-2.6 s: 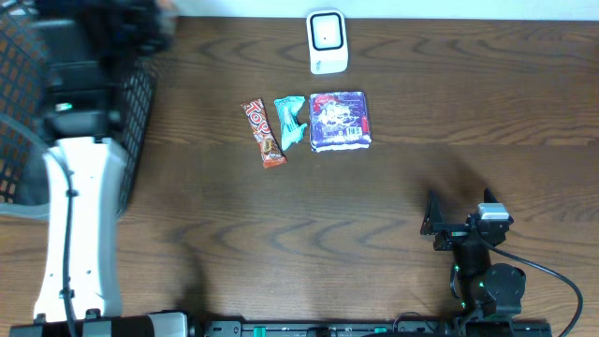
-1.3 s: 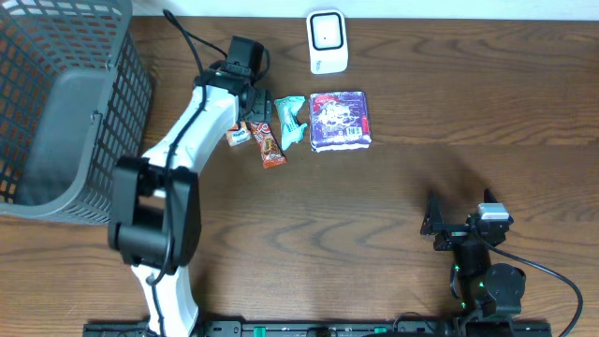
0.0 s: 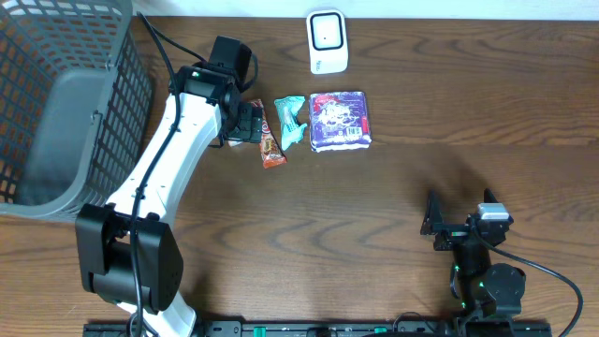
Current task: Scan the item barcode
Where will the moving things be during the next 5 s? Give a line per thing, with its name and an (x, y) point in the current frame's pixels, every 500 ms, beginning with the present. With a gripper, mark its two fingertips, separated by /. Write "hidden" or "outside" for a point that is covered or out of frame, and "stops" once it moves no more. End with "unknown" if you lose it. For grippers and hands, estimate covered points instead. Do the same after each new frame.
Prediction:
robot's right gripper: (432, 192)/(483, 190) (432, 192)/(483, 190) (432, 192)/(483, 190) (432, 192)/(483, 190) (432, 191)/(483, 190) (406, 201)/(436, 191) (428, 193)/(459, 173) (406, 153)/(448, 145) (374, 141)/(413, 141) (374, 139)/(412, 144) (371, 149)/(411, 152)

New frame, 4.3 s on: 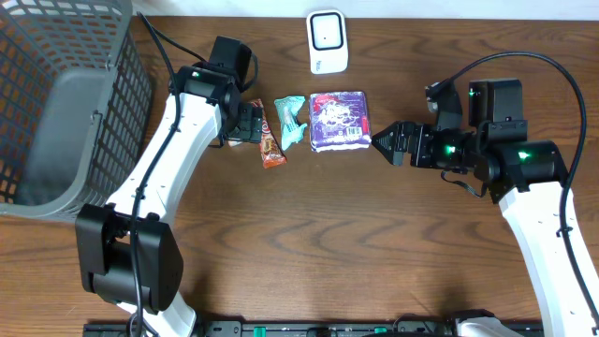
purple and red packet: (340, 121) (340, 121) (340, 121) (340, 121) (340, 121) (338, 122) (371, 119) (400, 133) (416, 145) (382, 142) (369, 141)
robot's right gripper: (373, 140)/(412, 144) (376, 141)/(416, 145) (370, 147)/(410, 150) (367, 120)/(406, 122) (347, 104)/(377, 107) (343, 119)/(356, 123) (383, 117)/(385, 117) (460, 130)/(463, 130) (404, 140)/(434, 135) (336, 107)/(380, 98) (382, 101)/(427, 106)

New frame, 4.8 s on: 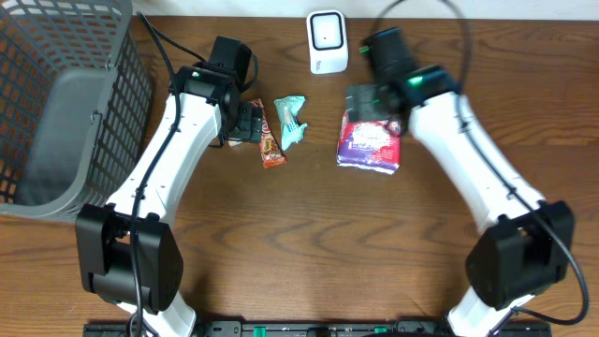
purple and red packet: (369, 141) (369, 141) (369, 141) (368, 141) (364, 141) (359, 124) (356, 87) (353, 50) (345, 30) (338, 25) (428, 28)
robot's right gripper: (355, 106)/(402, 102) (406, 104)/(442, 116) (394, 123)/(428, 136) (378, 137)/(405, 151) (364, 147)/(386, 157) (366, 142)/(367, 142) (371, 93)/(372, 94) (356, 62)/(357, 63) (352, 21)/(354, 23) (341, 34)/(342, 36) (426, 36)/(427, 39)

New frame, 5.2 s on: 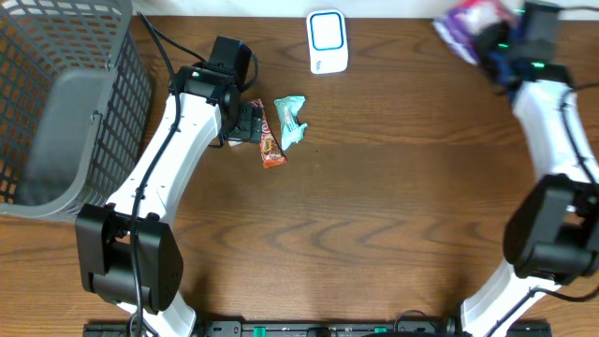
purple and red packet: (473, 28) (524, 72) (531, 90) (536, 96) (538, 95) stops
robot's right gripper: (483, 41)/(484, 44) (532, 82)/(533, 86) (550, 74)/(554, 96) (534, 100)/(534, 100) (513, 106)/(513, 106) (526, 79)/(529, 81) (537, 40)/(543, 44) (395, 52)/(430, 62) (326, 85)/(362, 87) (309, 102)/(347, 100) (299, 119)/(335, 118)

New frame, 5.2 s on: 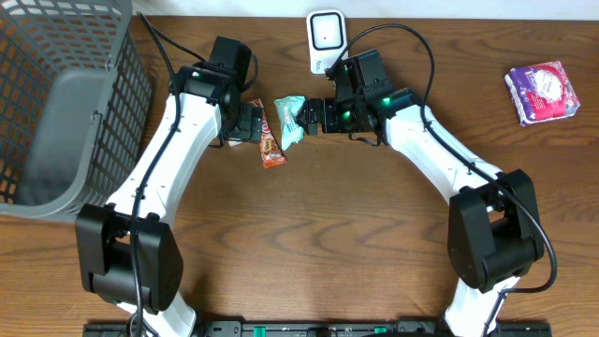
teal wrapped packet: (290, 121) (290, 121) (290, 121) (290, 121) (290, 121) (290, 120) (291, 118) (308, 104) (310, 83) (327, 36) (358, 32)
robot's right gripper: (298, 120)/(335, 119) (300, 128)/(337, 127) (293, 105)/(329, 104) (293, 112)/(319, 112) (286, 112)/(312, 113) (279, 127)/(301, 128) (290, 129)/(292, 129) (308, 117)/(309, 117) (310, 89)/(311, 89) (324, 40)/(324, 40) (328, 48)/(329, 48)

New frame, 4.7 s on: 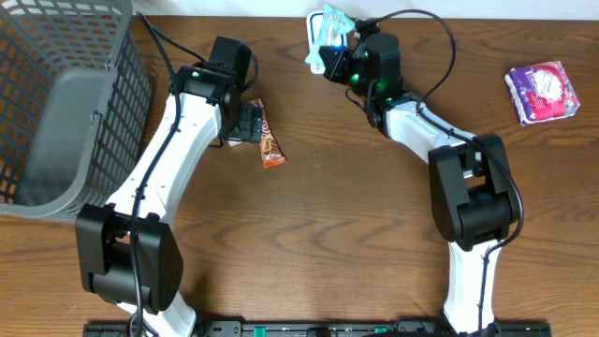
teal wrapped packet: (328, 36) (379, 29) (472, 47) (557, 99) (559, 130) (548, 144) stops
robot's right gripper: (323, 51)/(324, 52) (362, 38)/(362, 38) (472, 60)/(473, 60) (569, 101)/(570, 101) (569, 131)/(570, 132) (545, 118)/(553, 129) (536, 77)/(550, 96) (385, 68)/(417, 77) (283, 107)/(310, 106) (286, 116)/(308, 116) (297, 112)/(327, 114)

